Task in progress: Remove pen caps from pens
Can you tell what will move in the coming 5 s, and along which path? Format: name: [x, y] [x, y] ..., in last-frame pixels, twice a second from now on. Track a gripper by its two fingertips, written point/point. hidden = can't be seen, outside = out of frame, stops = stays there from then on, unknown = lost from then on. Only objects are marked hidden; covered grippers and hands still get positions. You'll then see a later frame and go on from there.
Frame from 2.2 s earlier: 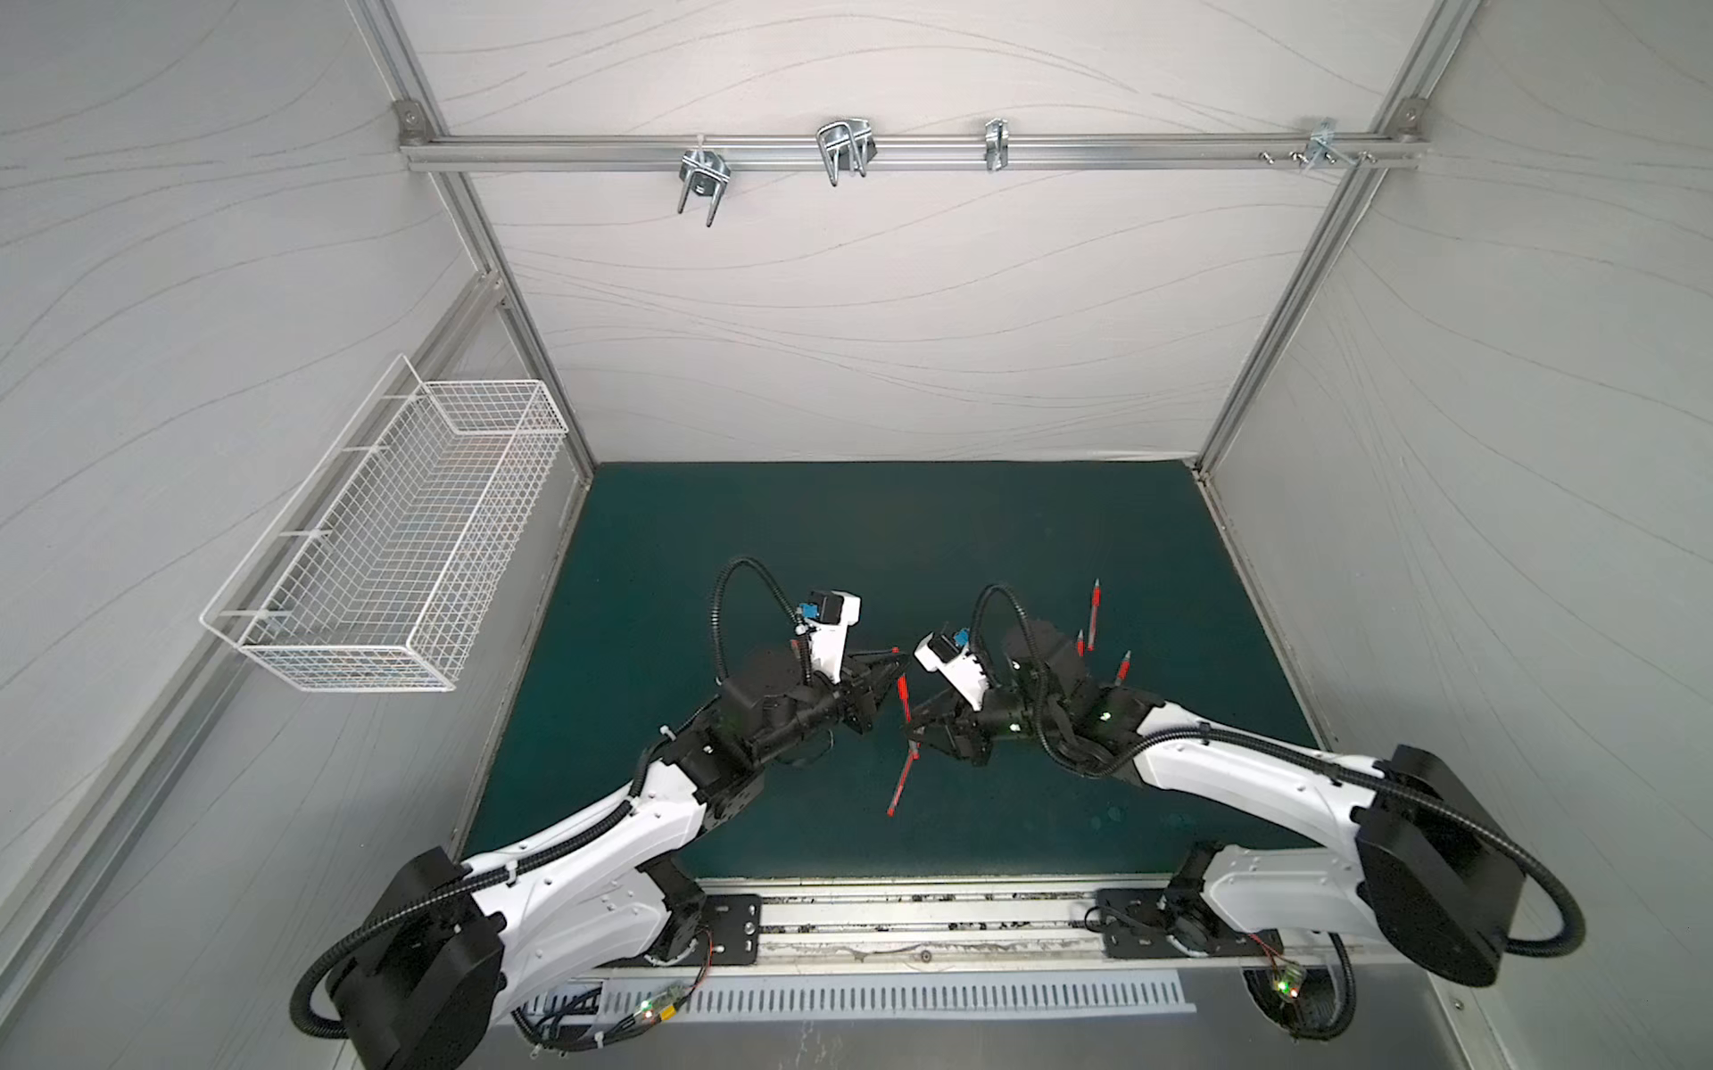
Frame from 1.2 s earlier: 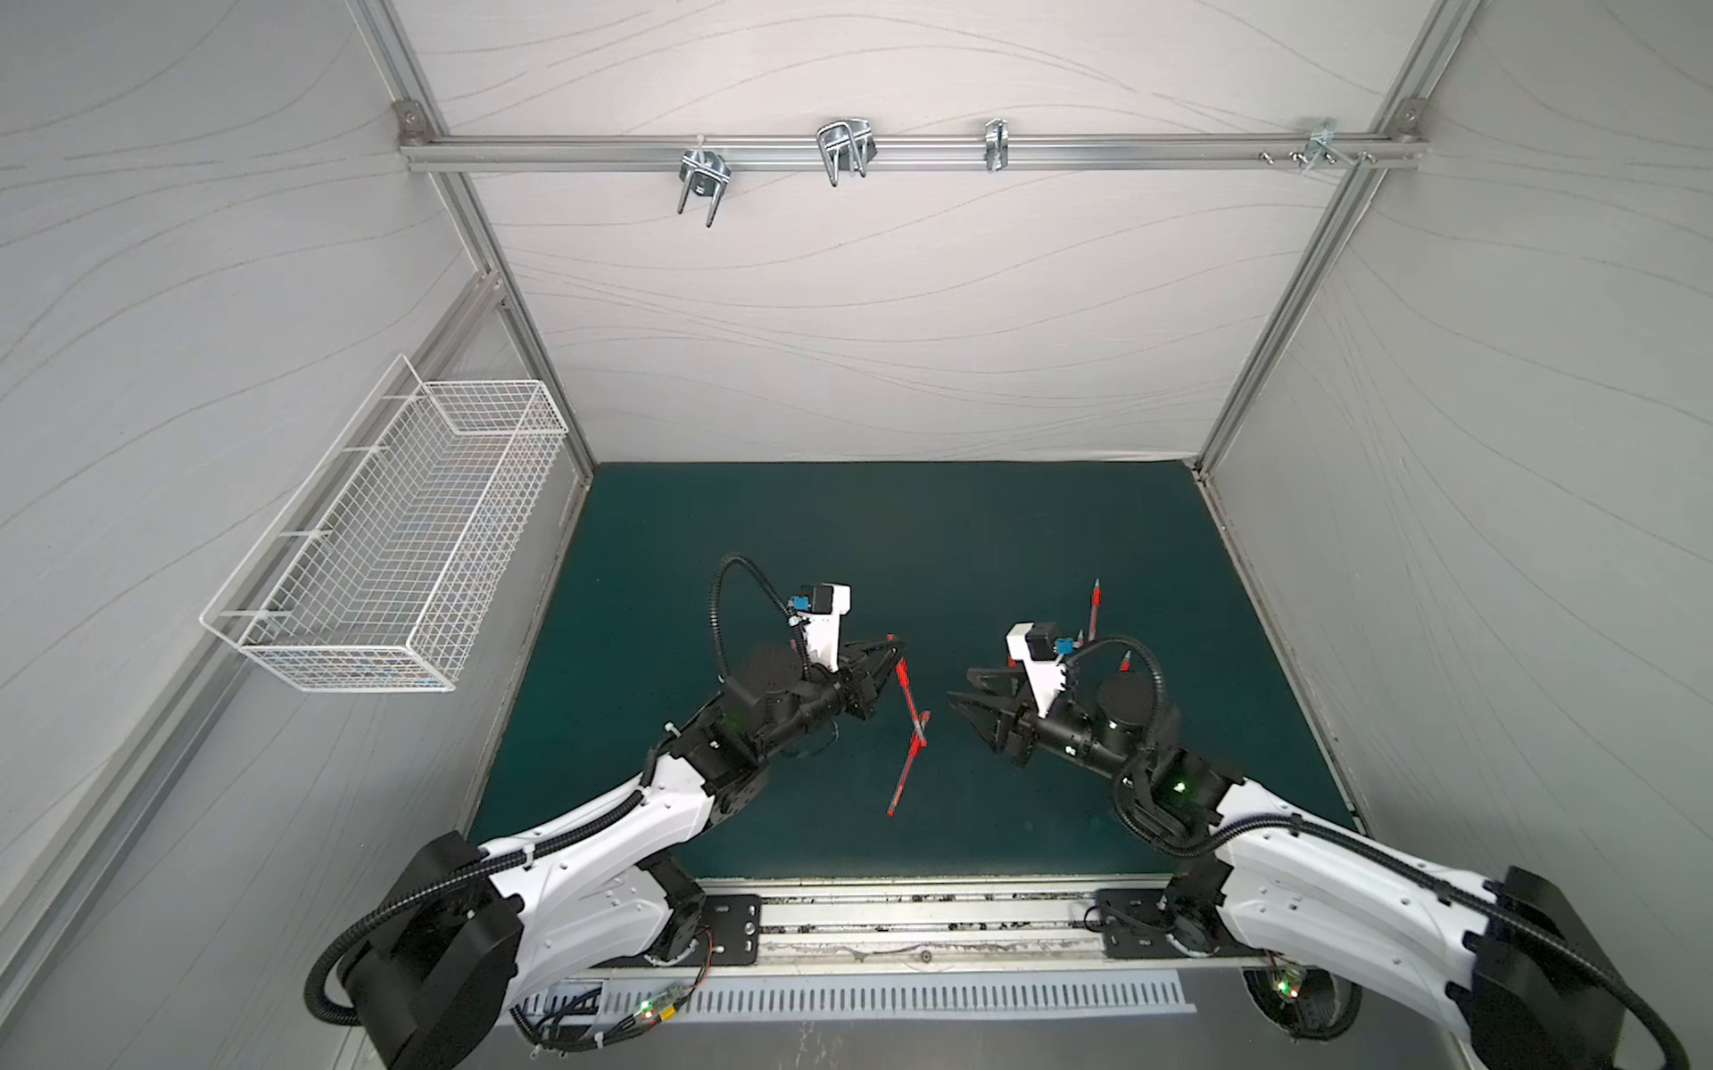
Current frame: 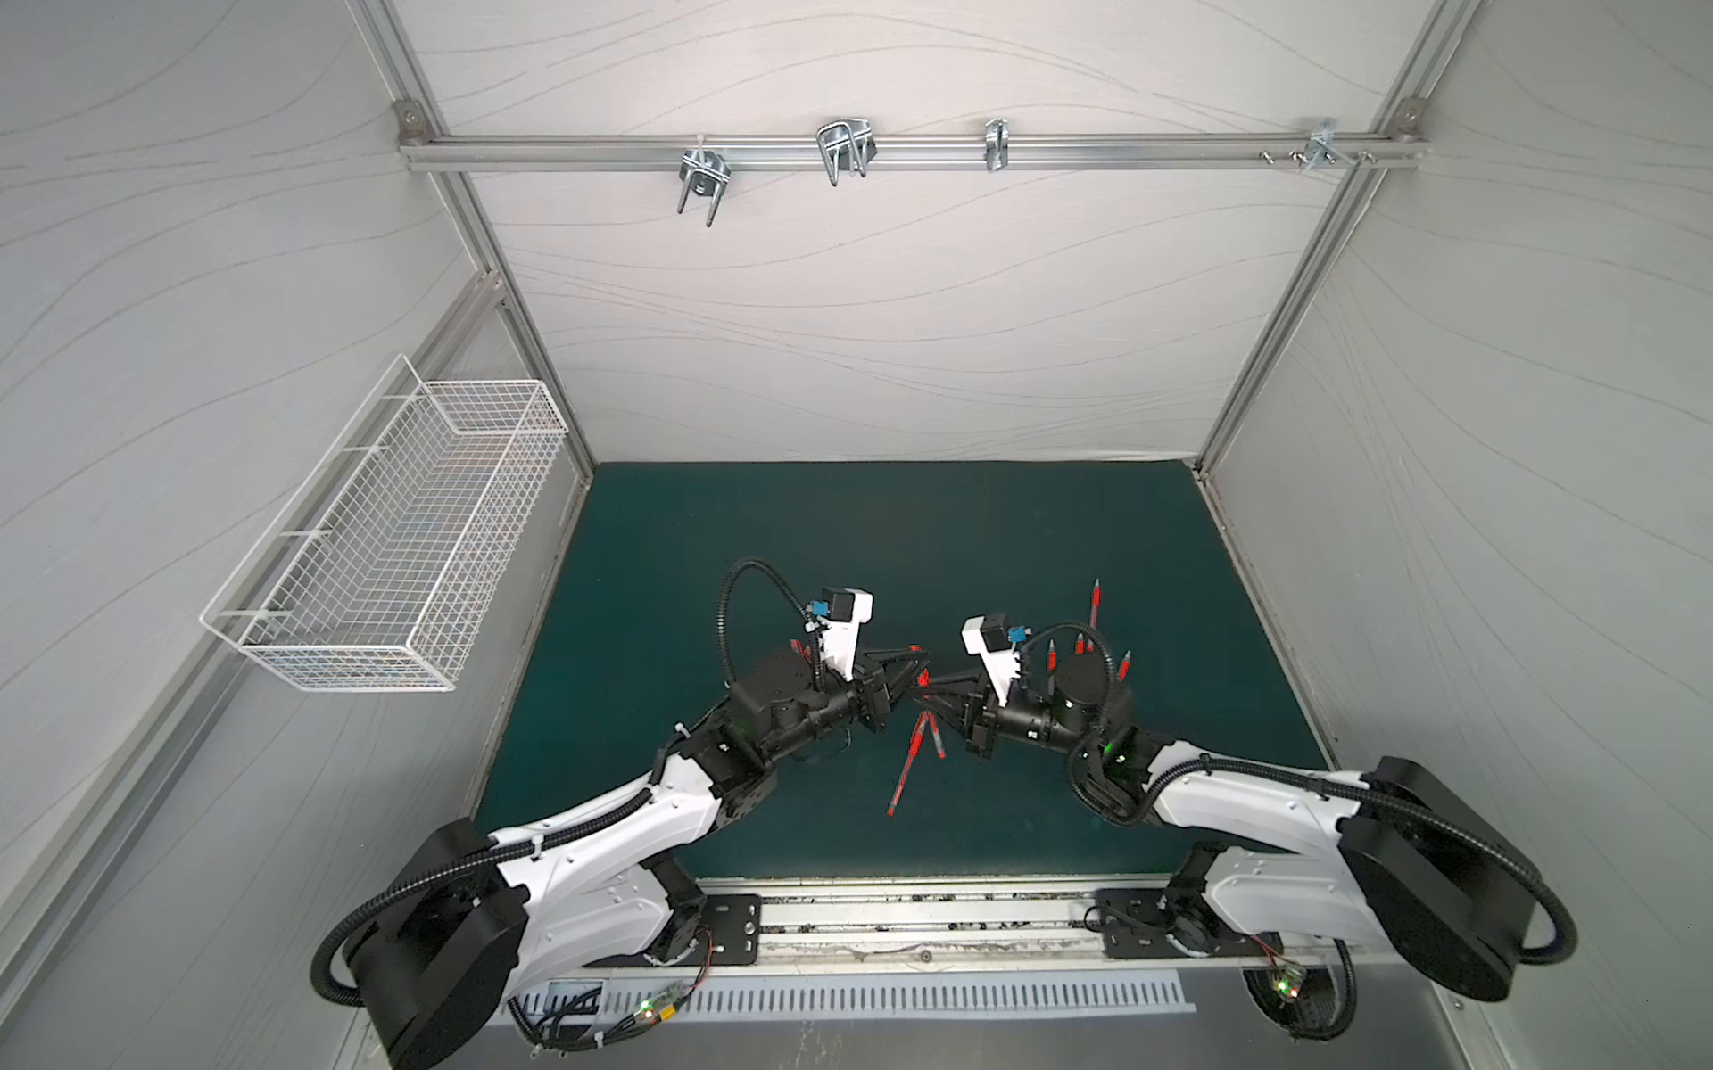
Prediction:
red pen: [929, 709] [927, 713] [925, 713] [923, 712] [912, 712] [907, 712] [902, 718] [901, 720] [897, 720] [895, 720] [903, 732]
translucent red pen cap: [915, 653] [913, 659] [911, 661] [906, 661] [891, 658] [885, 661] [880, 668] [876, 670] [869, 669] [866, 670] [856, 663]
left gripper: [921, 653]/[921, 663] [923, 657]/[923, 668] [921, 657]/[921, 668] [914, 655]/[914, 666] [899, 653]/[899, 663] [893, 653]/[893, 664] [887, 660]/[888, 671] [881, 662]/[884, 673] [876, 661]/[877, 671] [873, 662]/[874, 672] [861, 653]/[863, 663]
right gripper: [915, 698]/[926, 682] [918, 700]/[922, 689] [912, 704]/[915, 695] [904, 711]/[907, 701] [897, 709]/[902, 698] [896, 710]/[901, 701] [890, 718]/[894, 707] [887, 719]/[892, 708] [881, 717]/[887, 706] [880, 718]/[885, 707] [891, 732]/[895, 722]

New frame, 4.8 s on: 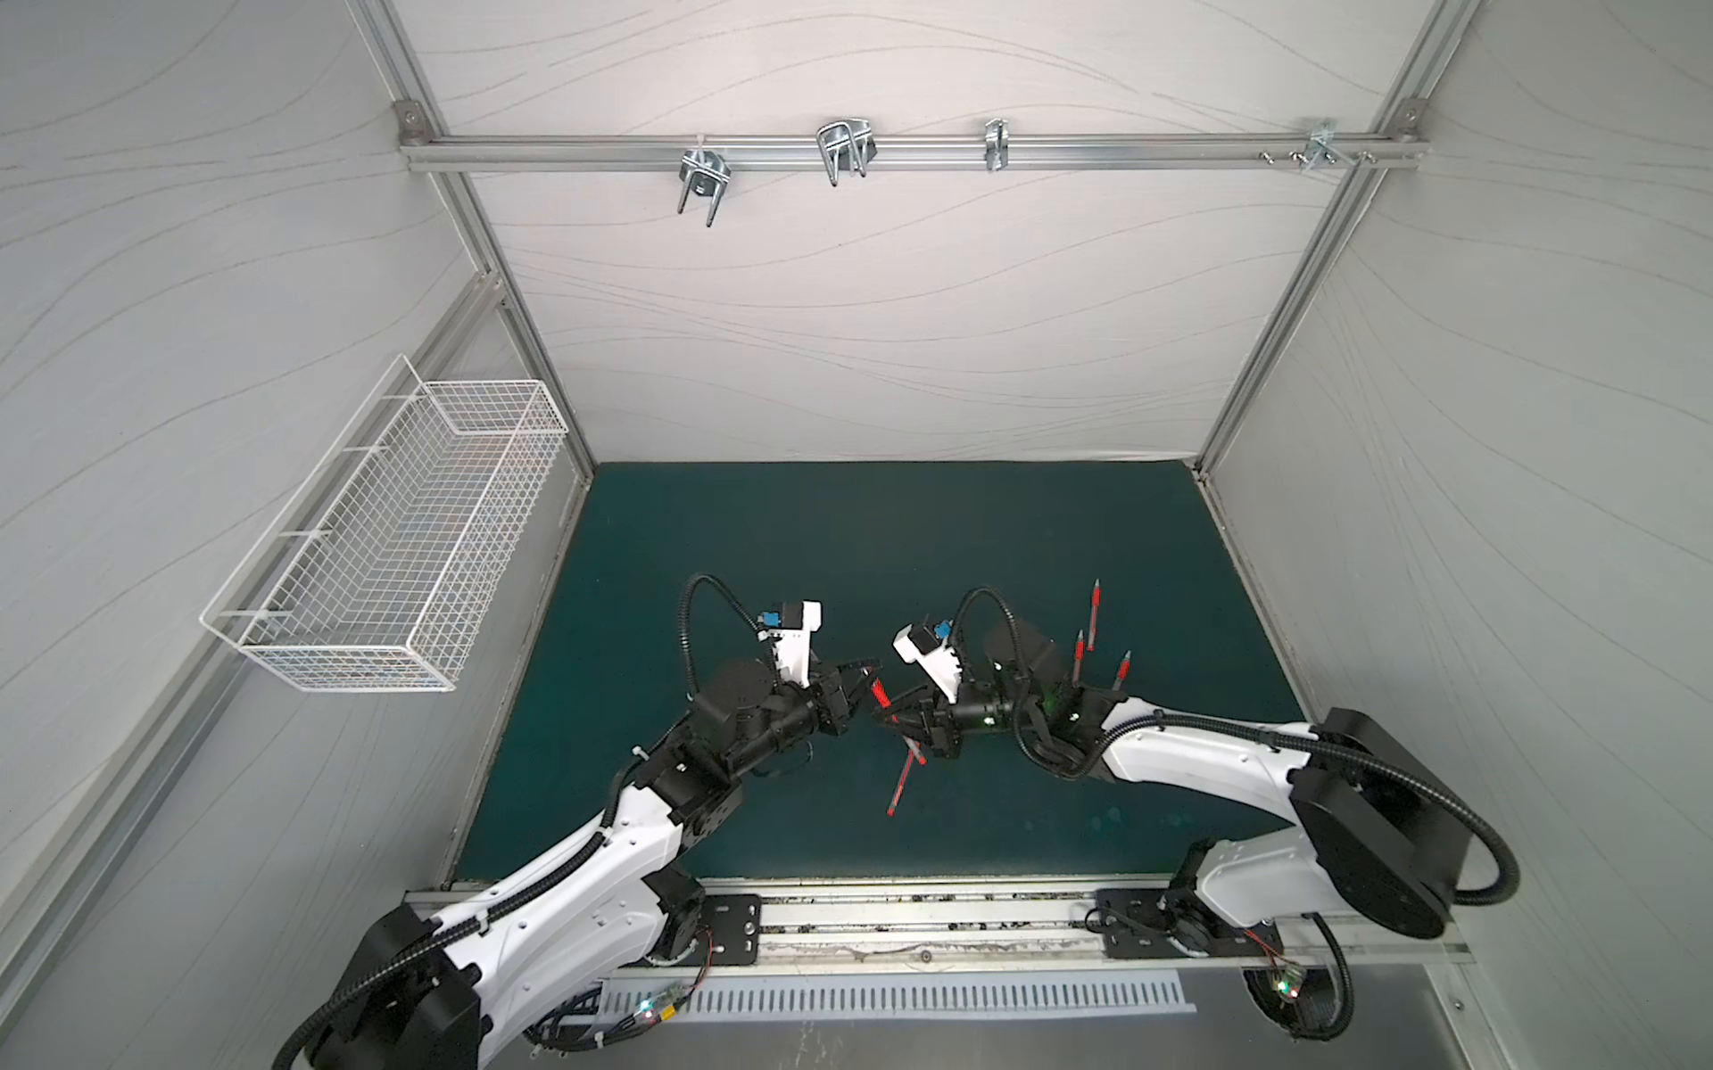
red pen: [897, 720] [913, 752] [934, 731] [980, 679] [1012, 679] [1031, 685] stops
translucent red pen cap: [867, 671] [840, 650] [822, 647] hidden hidden hidden hidden hidden hidden [712, 677] [712, 677]
left gripper: [873, 663]/[875, 674] [843, 637]/[846, 647] [817, 637]/[821, 647] [786, 654]/[791, 661] [712, 671]/[720, 674] [707, 679]/[717, 679] [701, 679]/[725, 679] [730, 655]/[765, 664] [832, 679]/[856, 701] [897, 762]/[929, 773] [905, 765]/[915, 770]
right gripper: [883, 720]/[889, 709] [902, 752]/[905, 741] [923, 732]/[929, 722] [973, 687]/[981, 679] [1006, 682]/[1017, 679] [1025, 685]/[1036, 685] [1020, 687]/[1044, 685] [1024, 678]/[1044, 664] [1020, 671]/[1038, 653] [1031, 712]/[1046, 687] [1031, 720]/[1044, 695]

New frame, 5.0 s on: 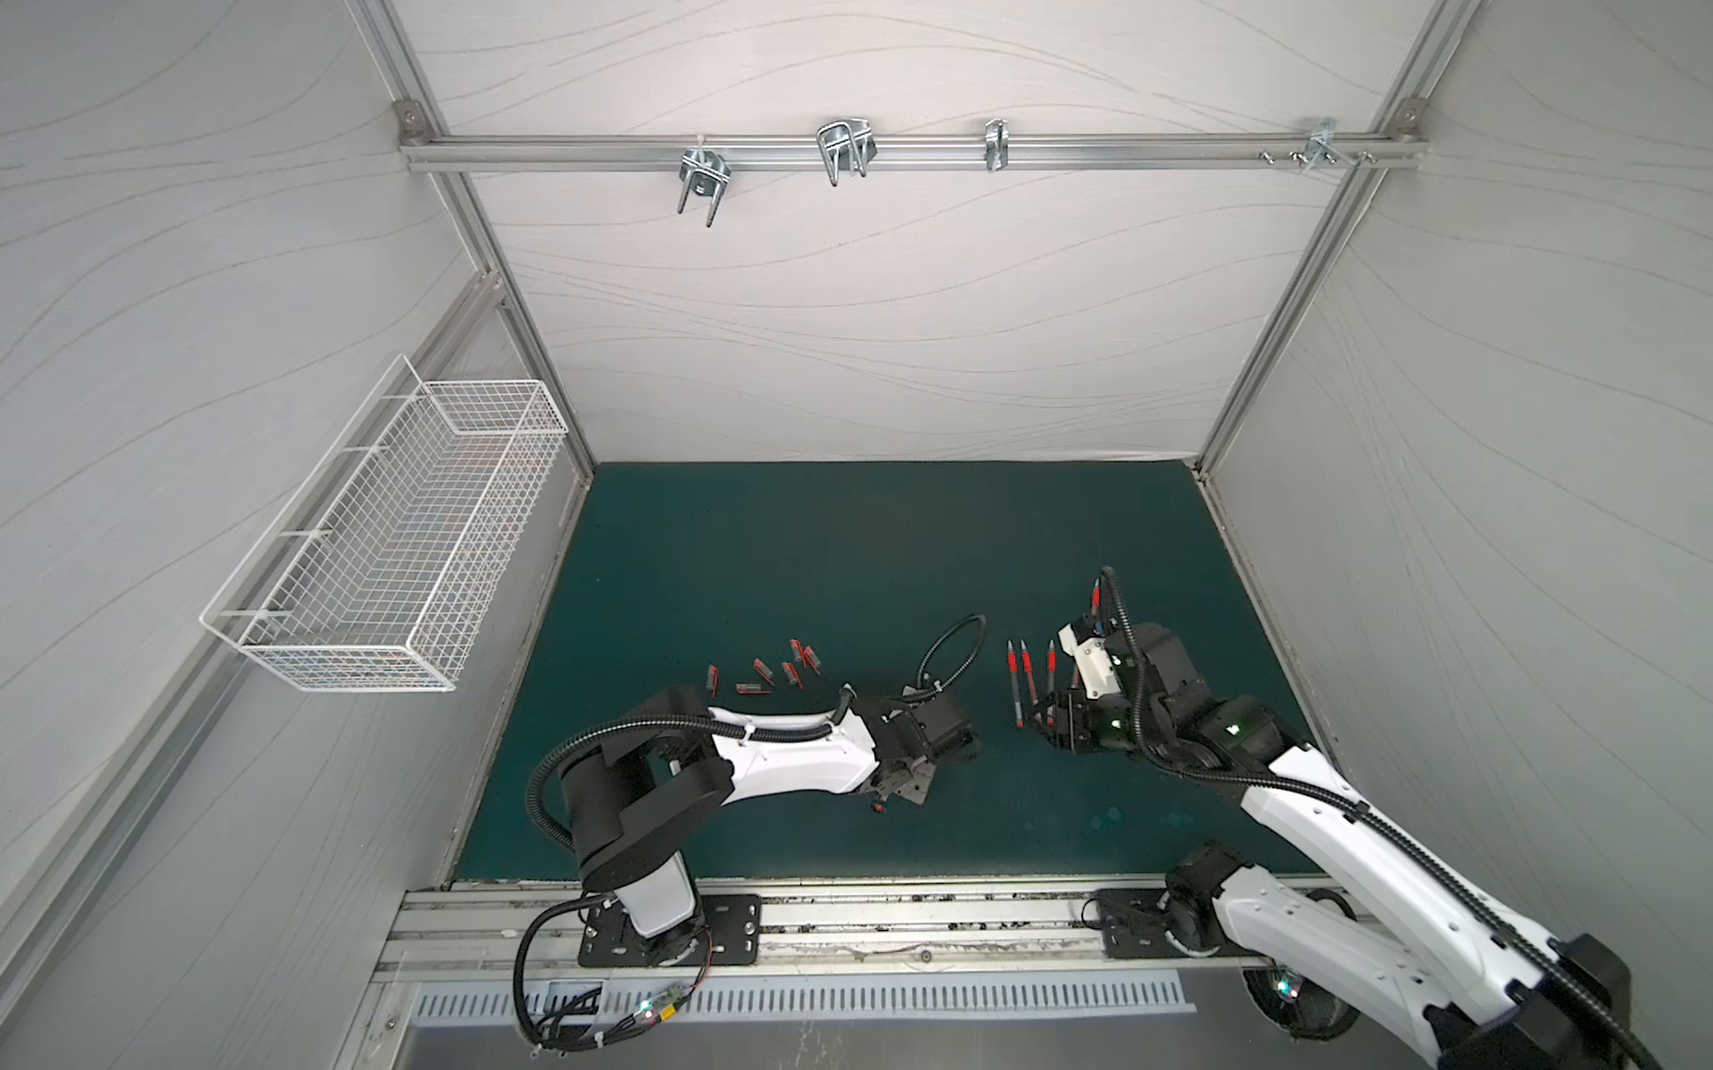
red pen: [907, 765] [899, 733] [899, 672] [919, 607] [940, 602] [948, 603] [950, 637] [944, 677] [932, 697] stops
translucent red pen cap: hidden hidden hidden [920, 547] [944, 540] [953, 542] [946, 579] [929, 625] [914, 647] [906, 658] [909, 661]
left gripper: [905, 765]/[915, 770] [896, 728]/[907, 734] [898, 667]/[905, 674] [920, 602]/[922, 613] [944, 595]/[944, 606] [948, 602]/[950, 614] [926, 615]/[926, 633] [911, 629]/[907, 650] [914, 640]/[914, 659] stops
right gripper: [1031, 720]/[1044, 695] [1019, 718]/[1032, 695] [994, 698]/[1007, 682] [958, 659]/[969, 649] [942, 648]/[950, 635] [938, 654]/[945, 643] [946, 683]/[950, 674] [950, 719]/[952, 708] [942, 735]/[944, 724] [935, 741]/[939, 729] [944, 730]/[952, 708]

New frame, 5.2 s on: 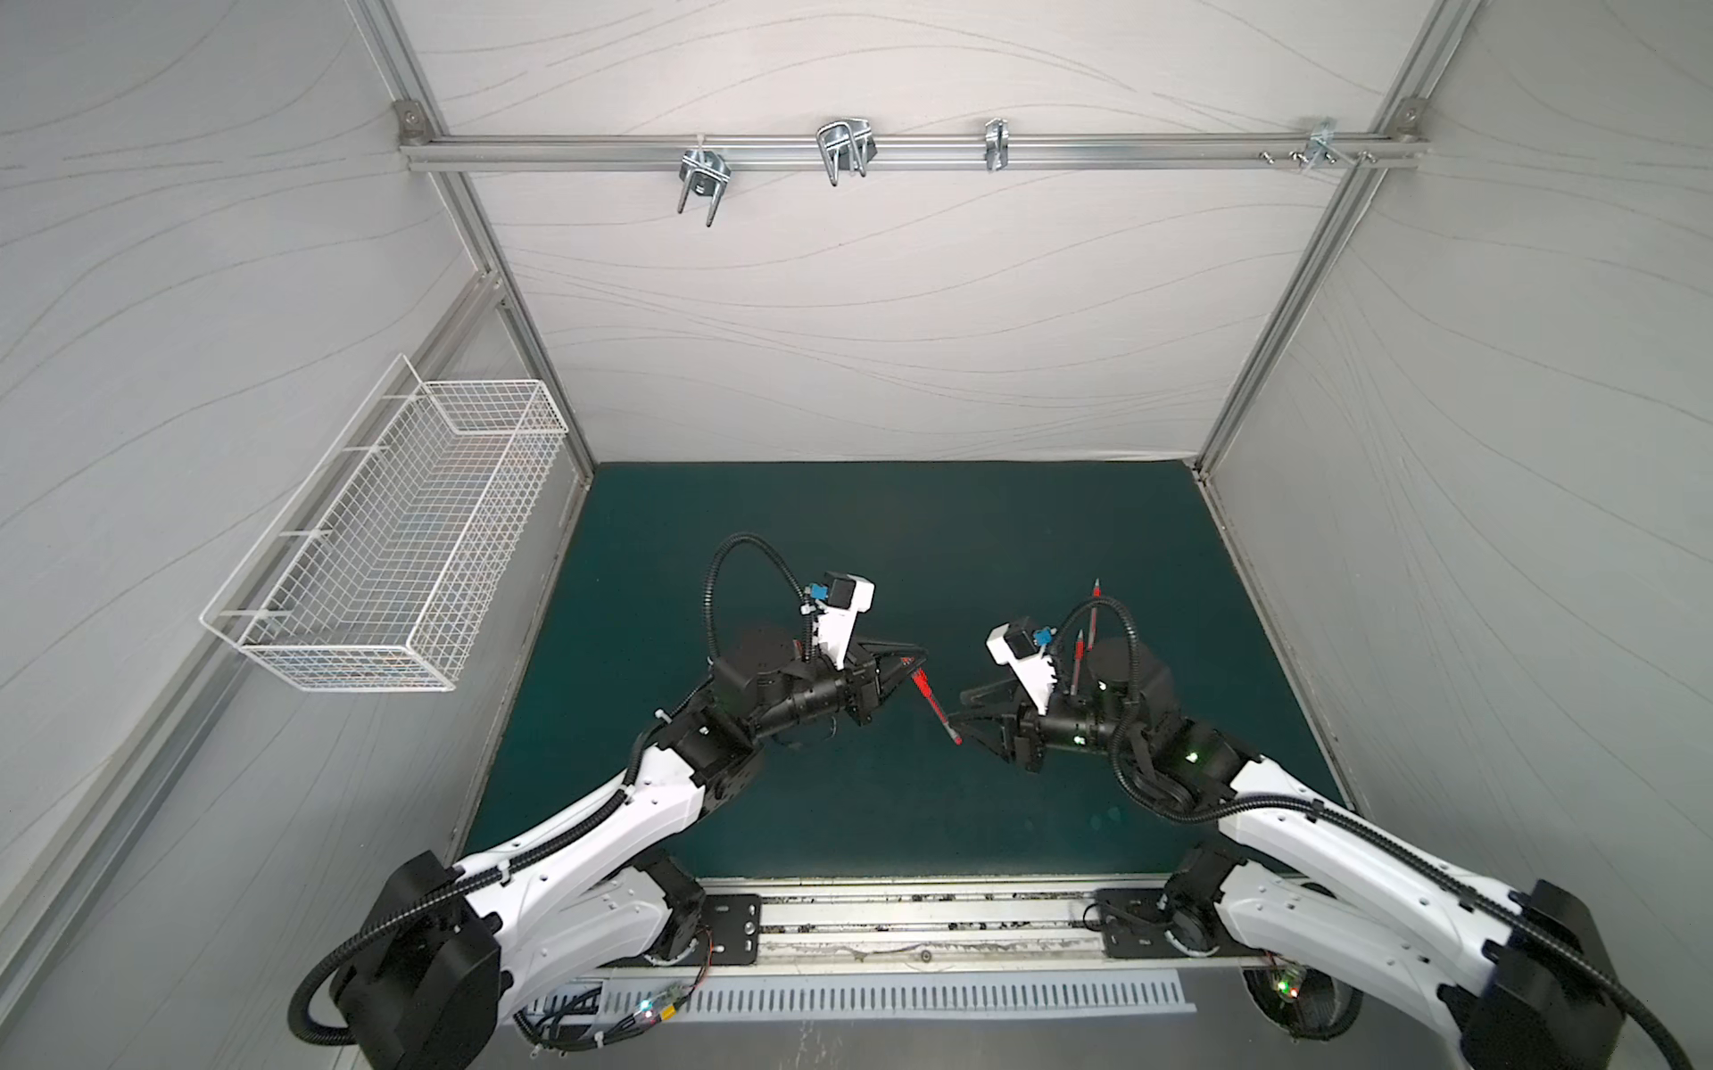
translucent red pen cap: [913, 663] [923, 666] [926, 669] [927, 671] [929, 674] [925, 673] [914, 671] [903, 669] [891, 669] [866, 645] [859, 645]
left gripper: [921, 650]/[921, 661] [934, 653]/[934, 663] [939, 658]/[939, 669] [942, 659]/[942, 670] [946, 662]/[945, 672] [942, 662]/[940, 673] [929, 658]/[928, 669] [916, 656]/[916, 667] [899, 661]/[899, 671] [870, 633]/[870, 644] [854, 634]/[857, 645]
right gripper: [950, 722]/[961, 695] [939, 714]/[947, 687] [937, 709]/[945, 693] [936, 710]/[939, 699] [934, 713]/[939, 702] [931, 713]/[937, 703] [924, 711]/[930, 700] [917, 710]/[922, 699] [907, 717]/[913, 706] [924, 726]/[930, 715] [943, 715]/[949, 705]

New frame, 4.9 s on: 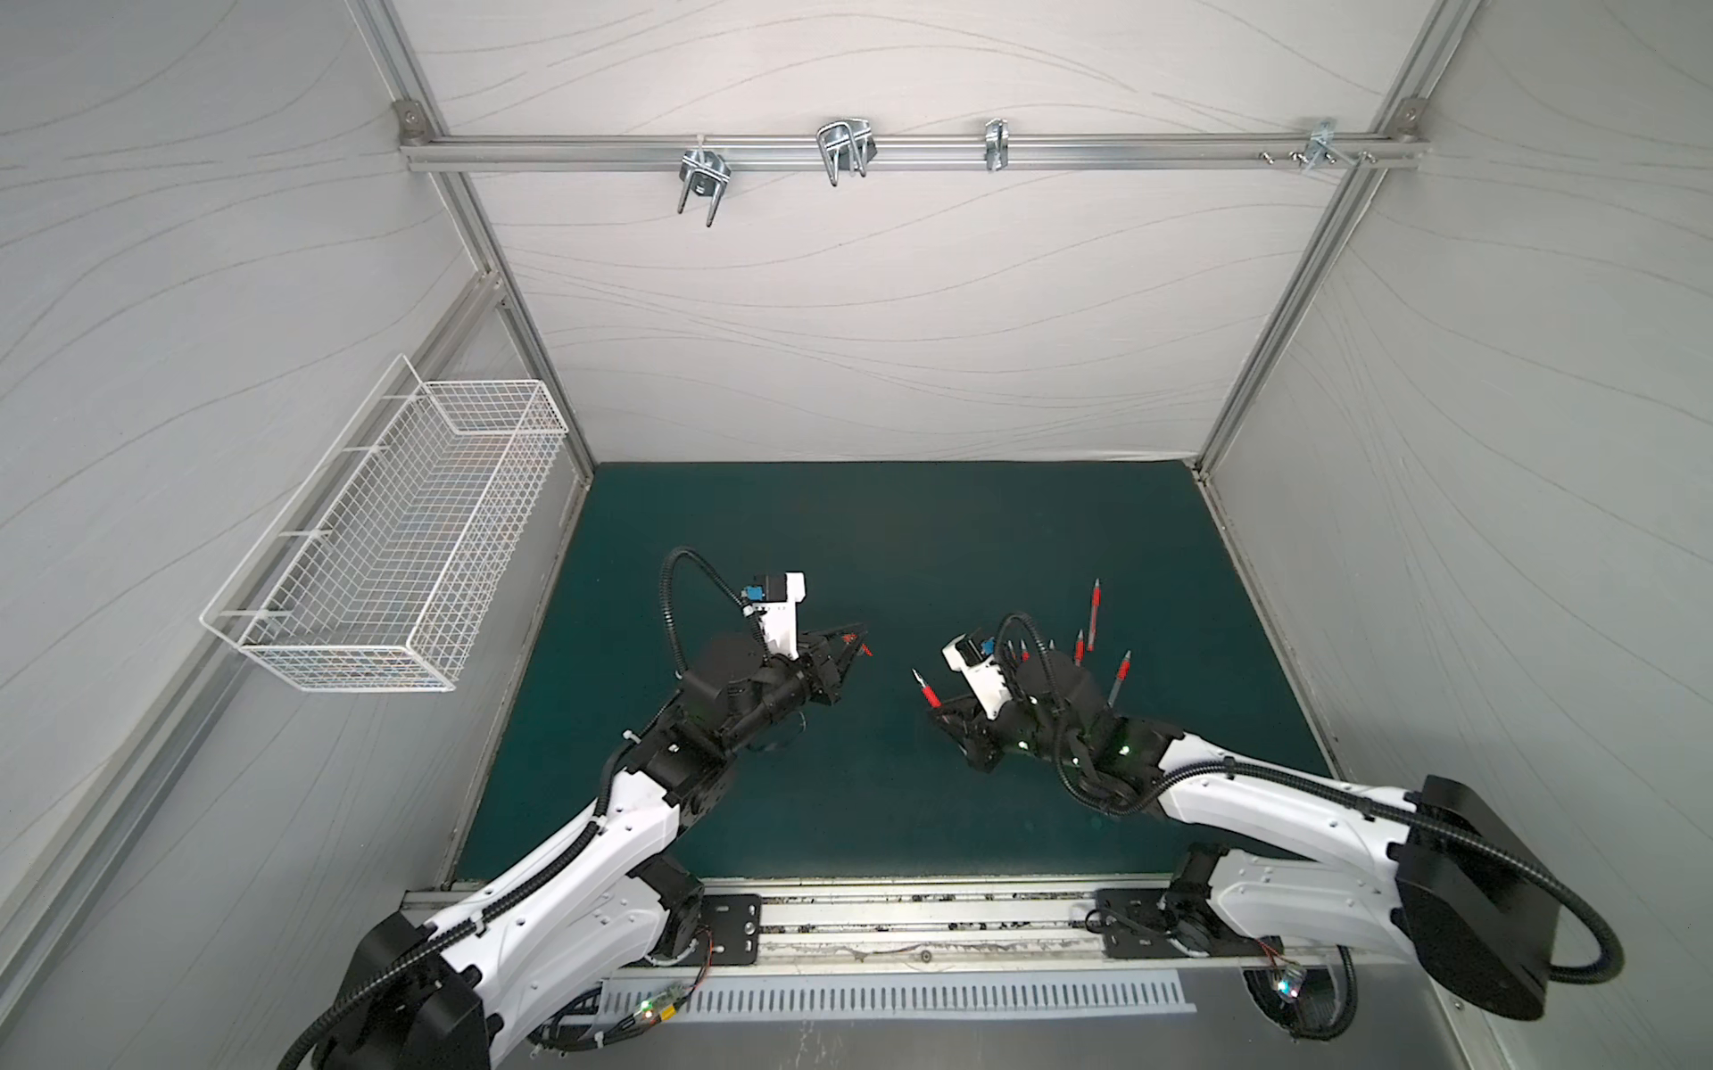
red pen: [950, 720] [966, 695] [985, 698] stops
left gripper: [859, 631]/[862, 642] [832, 645]/[838, 655] [841, 662]/[850, 666] [841, 670]/[855, 672] [837, 673]/[858, 674] [817, 647]/[842, 653] [746, 622]/[775, 617] [706, 619]/[740, 615] stops
right gripper: [939, 720]/[945, 709] [956, 698]/[964, 690] [977, 696]/[987, 692] [980, 695]/[995, 692] [976, 695]/[997, 691] [976, 692]/[995, 679] [1031, 669]/[1046, 641] [1081, 639]/[1089, 607] [1095, 642]/[1101, 610] [1103, 639]/[1108, 607] [1087, 639]/[1093, 609]

